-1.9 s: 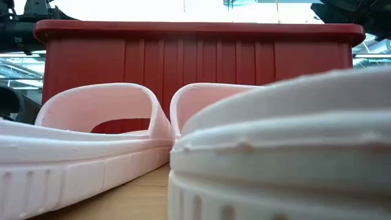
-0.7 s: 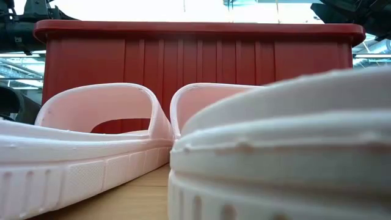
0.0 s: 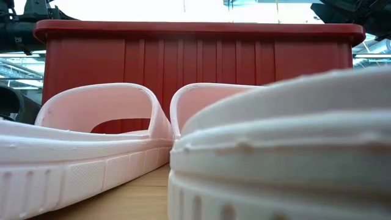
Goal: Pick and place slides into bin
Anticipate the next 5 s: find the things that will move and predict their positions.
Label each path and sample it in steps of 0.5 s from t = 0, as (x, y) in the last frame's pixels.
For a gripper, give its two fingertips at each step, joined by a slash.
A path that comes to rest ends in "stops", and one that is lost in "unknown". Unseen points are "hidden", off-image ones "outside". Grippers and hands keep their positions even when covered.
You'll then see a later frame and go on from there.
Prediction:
left gripper: (87, 24)/(83, 27) (87, 24)/(83, 27) (87, 24)/(83, 27) (87, 24)/(83, 27) (87, 24)/(83, 27) (87, 24)/(83, 27) (87, 24)/(83, 27) (88, 24)/(84, 26) (88, 23)/(85, 26) (90, 18)/(86, 21) (92, 11)/(89, 13)
right gripper: (311, 7)/(321, 0) (311, 7)/(321, 0) (311, 7)/(321, 0) (311, 7)/(321, 0) (311, 7)/(321, 0) (311, 7)/(321, 0) (311, 7)/(321, 0) (311, 7)/(322, 0) (310, 7)/(324, 0) (315, 10)/(327, 5) (323, 15)/(331, 13)

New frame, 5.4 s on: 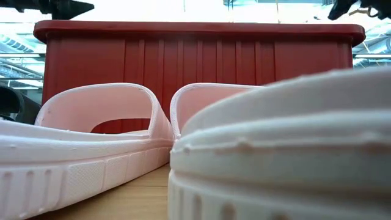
right gripper: (329, 18)/(334, 19) (320, 3)/(324, 5) outside outside (310, 2)/(315, 4) (309, 2)/(313, 4) (308, 4)/(312, 6) (307, 5)/(311, 7) stops

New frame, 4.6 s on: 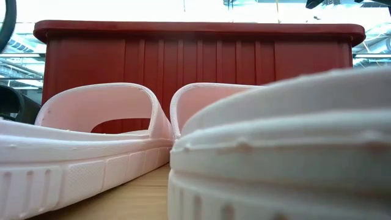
black slide sandal: hidden hidden hidden hidden hidden hidden (15, 59) (34, 30) (73, 2) hidden hidden

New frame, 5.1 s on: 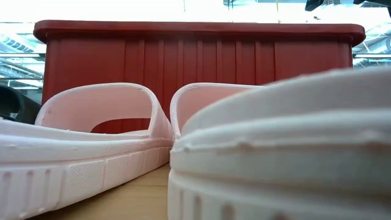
black slide sandal: hidden (150, 9) (128, 13) hidden hidden hidden hidden hidden hidden hidden hidden
left gripper: outside outside outside (135, 50)/(140, 50) (140, 61)/(145, 61) (145, 71)/(150, 71) (149, 73)/(154, 73) (147, 73)/(154, 73) (145, 73)/(155, 73) stops
right gripper: (305, 9)/(310, 10) (303, 12)/(309, 16) (282, 2)/(284, 8) (281, 6)/(284, 11) (280, 13)/(283, 17) (279, 20)/(282, 23) stops

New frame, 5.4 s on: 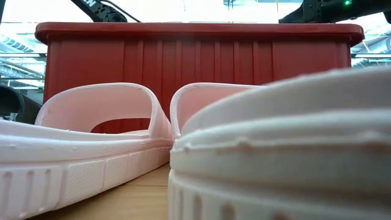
left gripper: (142, 73)/(158, 73) (140, 71)/(155, 71) (138, 69)/(153, 69) (134, 63)/(149, 63) (130, 51)/(144, 51) (129, 34)/(141, 34) (129, 19)/(137, 17) (129, 10)/(135, 6) outside outside outside

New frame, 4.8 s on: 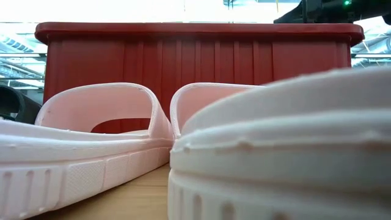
black slide sandal: (16, 109) (16, 109) (16, 109) (16, 109) (16, 109) (17, 105) (20, 95) (24, 80) (28, 66) (51, 40) (73, 20)
left gripper: outside outside outside (5, 84)/(0, 81) (16, 121)/(0, 122) (12, 118)/(2, 120) outside outside outside outside outside

